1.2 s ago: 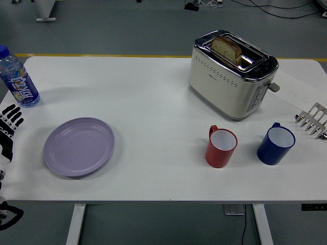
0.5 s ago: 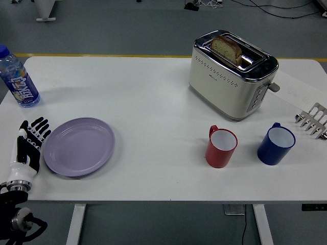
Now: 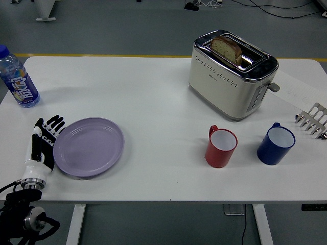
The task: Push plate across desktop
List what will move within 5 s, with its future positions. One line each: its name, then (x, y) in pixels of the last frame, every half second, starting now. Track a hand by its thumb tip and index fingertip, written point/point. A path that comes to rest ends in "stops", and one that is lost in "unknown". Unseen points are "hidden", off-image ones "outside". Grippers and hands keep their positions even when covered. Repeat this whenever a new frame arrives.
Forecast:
purple plate: (88, 147) (110, 152) (136, 158) (146, 158) (156, 158) stops
black and white robot hand: (41, 119)/(58, 116) (63, 119)/(79, 116) (83, 122)/(101, 119) (98, 121)/(117, 119) (112, 126)/(131, 123) (109, 121)/(128, 118) (59, 101)/(78, 99) (12, 93)/(31, 91) (0, 92)/(15, 89) (0, 93)/(11, 89) (0, 93)/(9, 89)

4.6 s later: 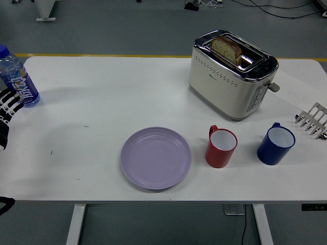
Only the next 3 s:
black and white robot hand: (0, 93)/(10, 89) (0, 93)/(9, 89) (0, 93)/(7, 90) (0, 94)/(7, 91) (0, 95)/(6, 92) stops

